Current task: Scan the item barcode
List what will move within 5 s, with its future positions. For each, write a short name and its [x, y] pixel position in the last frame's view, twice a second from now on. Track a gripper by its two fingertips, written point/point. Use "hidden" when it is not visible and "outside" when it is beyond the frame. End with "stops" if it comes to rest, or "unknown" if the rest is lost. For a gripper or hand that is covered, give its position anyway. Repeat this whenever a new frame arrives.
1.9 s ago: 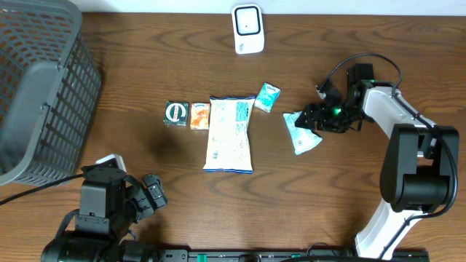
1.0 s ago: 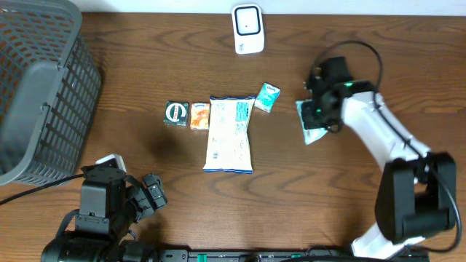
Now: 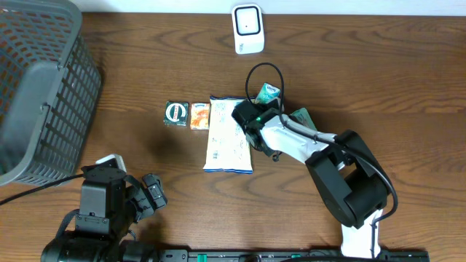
light teal wipes packet: [304, 126] [304, 128] [304, 129] [297, 113] [289, 93] [281, 73] [263, 35] [250, 13] [244, 9] [268, 16] [377, 47]
robot's right gripper: [288, 135]/[301, 129] [278, 114]/[311, 110] [294, 125]/[316, 121] [298, 131]/[307, 130] [298, 112]/[299, 112] [279, 74]/[279, 74] [258, 16]/[259, 16] [246, 7]/[247, 7] [245, 18]/[246, 17] [275, 21]/[276, 21] [383, 45]/[384, 45]

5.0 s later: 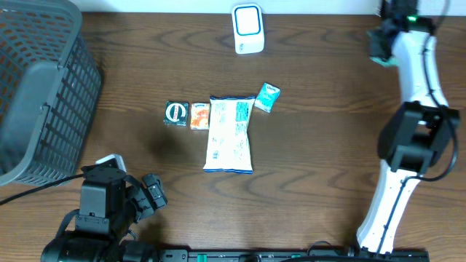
light teal wipes packet: [384, 49] [406, 61] [428, 73] [444, 82] stops
large white snack bag: [229, 135] [229, 135] [229, 135] [229, 135] [229, 135] [229, 135] [229, 135] [227, 135] [224, 135] [222, 134] [252, 110]
robot's right gripper: [389, 48]/[390, 48] [413, 85]/[447, 89] [369, 62]/[402, 70] [296, 79]/[323, 86] [245, 119]/[274, 115] [227, 147]/[256, 139] [230, 132]/[258, 130] [220, 131]/[240, 134] [222, 136]/[236, 139] [224, 135]/[224, 135] [257, 108]/[257, 108]

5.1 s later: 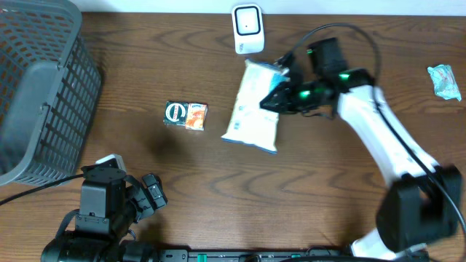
large white snack bag: [257, 106] [333, 110] [403, 148] [403, 148] [403, 148] [403, 148] [398, 141] [392, 130] [348, 118] [307, 124] [297, 122]
robot's right gripper: [264, 104]/[264, 104] [338, 102]/[338, 102] [364, 103]/[364, 103] [382, 102]/[411, 120] [410, 115]/[436, 138] [389, 136]/[406, 153] [390, 141]/[391, 141] [394, 122]/[394, 122] [340, 102]/[345, 102] [283, 114]/[303, 111] [279, 103]/[292, 103]

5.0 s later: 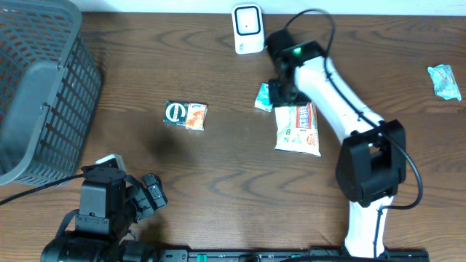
large white snack bag: [297, 122] [297, 122] [297, 122] [297, 122] [297, 122] [297, 122] [298, 122] [314, 122] [316, 120] [276, 121] [249, 133]
small teal Kleenex pack: [267, 98] [266, 98] [260, 101] [237, 117] [223, 127] stops
robot's right gripper: [279, 103]/[292, 103] [261, 85]/[265, 85] [263, 95]/[266, 95] [232, 111]/[232, 111] [229, 118]/[252, 115] [264, 125]/[297, 118] [279, 125]/[311, 118] [293, 120]/[322, 117] [314, 122]/[314, 122] [258, 122]/[258, 122] [269, 124]/[269, 124]

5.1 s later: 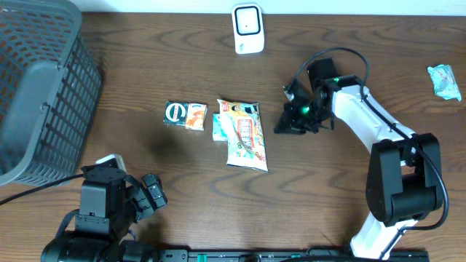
large white snack bag: [244, 135] [244, 135] [244, 135] [244, 135] [249, 130] [259, 120] [270, 118] [293, 132] [306, 129] stops
robot's right gripper: [275, 130]/[275, 130] [244, 129]/[273, 126] [219, 139]/[252, 126] [227, 151]/[256, 136] [246, 137]/[246, 137] [257, 122]/[257, 122] [266, 127]/[266, 127] [297, 136]/[307, 140] [294, 118]/[324, 122] [295, 123]/[324, 125] [306, 123]/[306, 123]

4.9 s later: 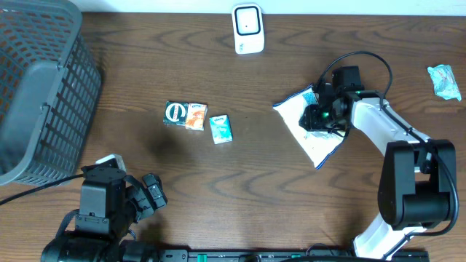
large white snack bag: [309, 126] [299, 119] [297, 100] [304, 87] [304, 86] [313, 97] [324, 119] [334, 126] [343, 127] [347, 133] [347, 133]
robot's right gripper: [302, 123]/[312, 124] [291, 123]/[291, 123] [293, 90]/[293, 90] [305, 85]/[305, 85] [303, 84]/[303, 84] [311, 98]/[311, 98] [327, 113]/[327, 113] [315, 130]/[330, 129] [305, 98]/[341, 104] [368, 95]/[401, 113] [338, 118]/[357, 129]

